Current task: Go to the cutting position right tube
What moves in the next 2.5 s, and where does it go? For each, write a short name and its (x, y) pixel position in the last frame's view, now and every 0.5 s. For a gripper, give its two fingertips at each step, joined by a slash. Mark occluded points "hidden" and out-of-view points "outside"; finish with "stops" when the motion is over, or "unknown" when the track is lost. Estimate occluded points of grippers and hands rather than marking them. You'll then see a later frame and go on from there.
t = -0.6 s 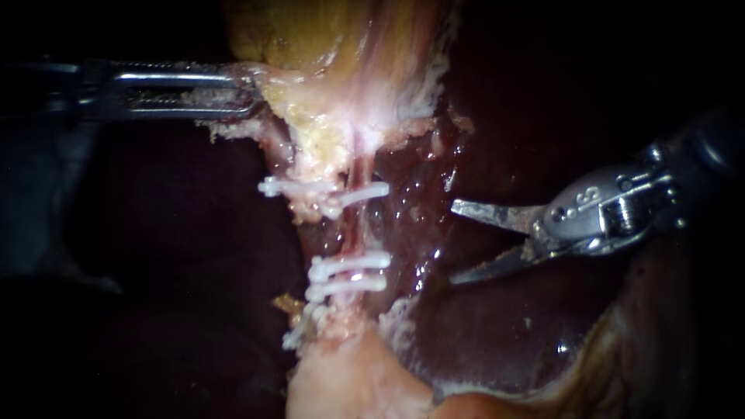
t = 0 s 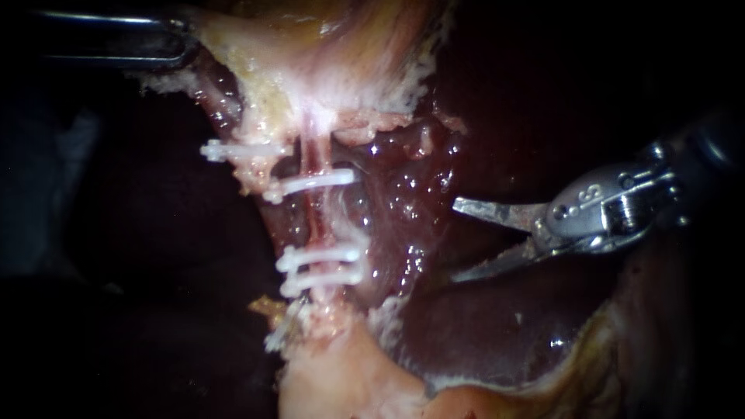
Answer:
reddish tube with white clips: (320, 216) (320, 216) (320, 216) (320, 216) (313, 221) (305, 228)
right gripper: (454, 204)/(451, 279) (424, 189)/(418, 261) (343, 192)/(335, 255) (312, 200)/(292, 254) (255, 211)/(250, 267) (236, 222)/(234, 280)

